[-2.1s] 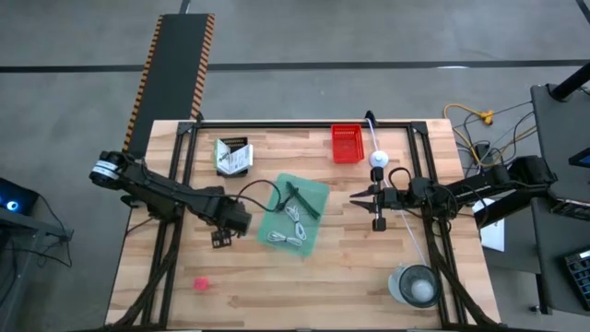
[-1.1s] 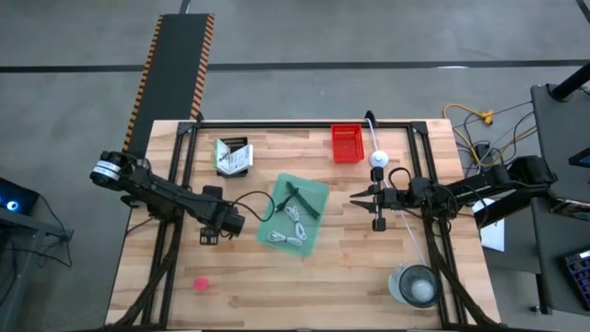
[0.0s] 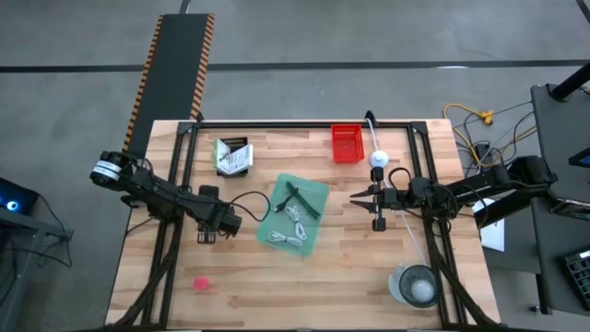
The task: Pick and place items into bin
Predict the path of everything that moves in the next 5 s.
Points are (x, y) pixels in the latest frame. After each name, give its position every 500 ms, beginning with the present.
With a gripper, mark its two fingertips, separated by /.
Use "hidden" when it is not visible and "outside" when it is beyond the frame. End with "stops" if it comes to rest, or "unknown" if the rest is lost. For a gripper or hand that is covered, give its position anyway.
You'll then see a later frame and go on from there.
blue and white block: hidden hidden (249, 219) (260, 213) (271, 208) (281, 204) (289, 203) (291, 204) (302, 185) (315, 160) (328, 136)
robot's left gripper: (210, 211)/(209, 221) (214, 214)/(215, 221) (246, 214)/(247, 222) (270, 209)/(270, 218) (274, 196)/(276, 205) (283, 200)/(284, 209) (292, 197)/(294, 206) (295, 201)/(296, 209) (295, 199)/(296, 213) (280, 192)/(281, 211) (276, 193)/(278, 211)
robot's right gripper: (348, 200)/(348, 198) (348, 200)/(348, 198) (349, 204)/(348, 202) (339, 204)/(339, 202) (300, 208)/(299, 197) (292, 212)/(291, 200) (293, 212)/(291, 200) (293, 213)/(291, 203) (292, 206)/(292, 200) (298, 183)/(298, 175) (323, 139)/(326, 132)

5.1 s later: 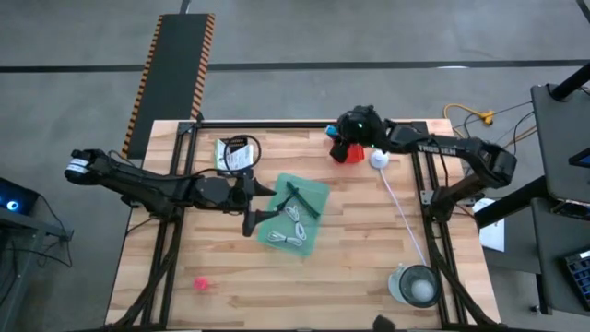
blue and white block: (331, 131) hidden hidden (353, 151) hidden (353, 151) stops
pink block: (201, 284) (201, 284) (201, 284) (201, 284) (201, 284) (201, 284) (201, 284) hidden (201, 284) (201, 285) (221, 276)
robot's left gripper: (276, 193)/(278, 211) (275, 193)/(277, 211) (274, 194)/(276, 212) (271, 200)/(273, 217) (259, 214)/(263, 228) (219, 261)/(231, 267) (194, 287)/(212, 289) (194, 288)/(212, 292) (191, 282)/(209, 286) (191, 284)/(206, 288) (224, 287)/(227, 294)
robot's right gripper: (329, 135)/(332, 129) (340, 145)/(344, 140) (339, 149)/(345, 142) (323, 146)/(327, 138) (308, 191)/(305, 179) (312, 209)/(308, 197) stops

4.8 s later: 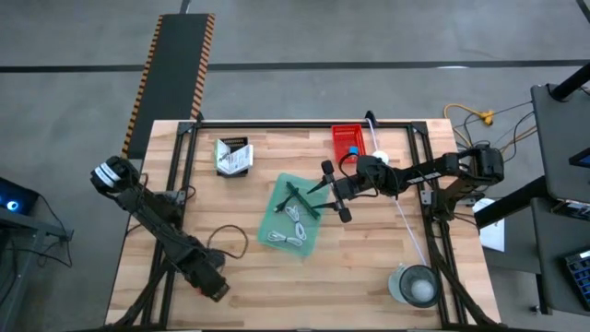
pink block: (202, 287) (251, 261) (261, 230) (276, 226) (289, 223) (293, 221) (294, 221) (294, 223) (294, 224) (296, 220) (306, 208)
robot's left gripper: (202, 290)/(208, 295) (252, 258)/(252, 267) (262, 226)/(263, 235) (281, 218)/(281, 227) (293, 219)/(293, 228) (296, 215)/(296, 224) (296, 218)/(296, 228) (297, 218)/(296, 228) (297, 216)/(296, 228) (284, 210)/(283, 232) (265, 198)/(264, 221)
robot's right gripper: (310, 207)/(306, 195) (310, 207)/(306, 195) (309, 232)/(305, 223) (298, 233)/(295, 222) (295, 231)/(291, 220) (294, 230)/(292, 222) (294, 229)/(292, 224) (294, 227)/(291, 219) (294, 226)/(292, 219) (295, 224)/(293, 217) (306, 210)/(305, 201)

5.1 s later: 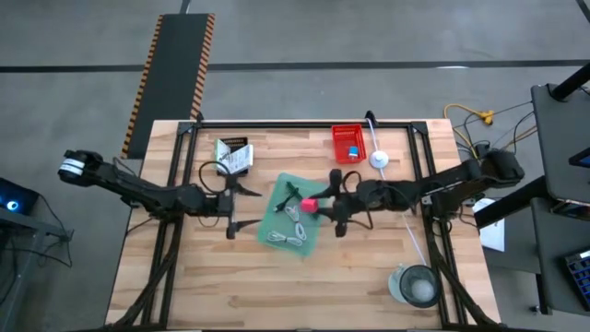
pink block: (309, 205) (317, 160) (325, 133) (332, 127) (338, 121) (344, 126) hidden hidden hidden (345, 140) (345, 140)
robot's left gripper: (262, 196)/(262, 219) (257, 180)/(261, 201) stops
robot's right gripper: (309, 208)/(308, 199) (315, 166)/(317, 158) (323, 138)/(327, 132) (334, 129)/(339, 124) (337, 125)/(342, 121) (342, 131)/(347, 127) (346, 139)/(353, 134) (335, 140)/(342, 133) (294, 167)/(295, 160) (308, 209)/(307, 207) (347, 205)/(347, 205)

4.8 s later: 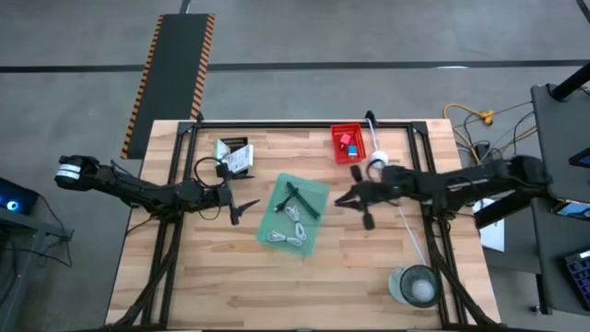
robot's left gripper: (255, 177)/(260, 198) (255, 177)/(260, 198) (255, 177)/(260, 198) (256, 183)/(258, 201) (259, 205)/(259, 205) (255, 190)/(255, 190) (242, 190)/(242, 190) (234, 194)/(234, 194) stops
robot's right gripper: (333, 205)/(332, 205) (363, 204)/(363, 203) (369, 199)/(369, 199) (367, 196)/(367, 195) (364, 199)/(364, 199) (362, 200)/(362, 199) (362, 195)/(362, 195) (363, 206)/(363, 205) (363, 205)/(363, 204) (370, 202)/(370, 201) (373, 201)/(373, 201)

